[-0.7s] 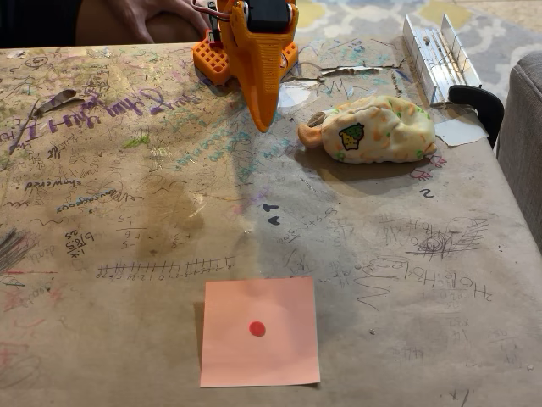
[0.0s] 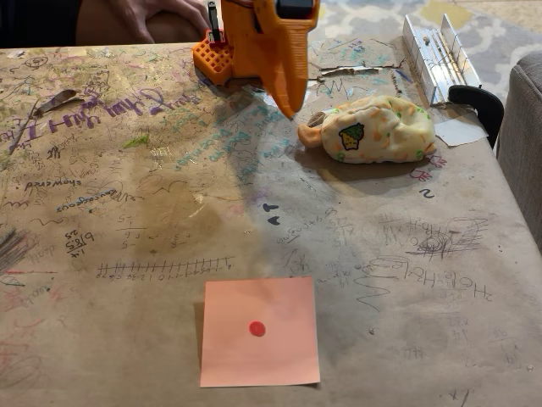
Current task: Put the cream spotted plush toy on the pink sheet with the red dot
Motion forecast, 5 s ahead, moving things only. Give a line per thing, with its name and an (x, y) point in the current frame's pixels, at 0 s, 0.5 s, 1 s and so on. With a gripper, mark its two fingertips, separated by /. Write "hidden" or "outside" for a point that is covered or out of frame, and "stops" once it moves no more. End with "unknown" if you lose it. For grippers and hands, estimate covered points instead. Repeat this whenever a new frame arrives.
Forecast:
cream spotted plush toy: (373, 130) (373, 130) (372, 129) (368, 127) (332, 37) hidden hidden hidden (220, 290) stops
gripper: (300, 126)/(300, 126) (352, 109)/(376, 108) (345, 133)/(390, 151) (358, 144)/(371, 150) (333, 64)/(334, 63) outside (223, 139)/(229, 163) (232, 171)/(253, 200) (316, 111)/(317, 111) (292, 142)/(292, 142) (287, 135)/(287, 135)

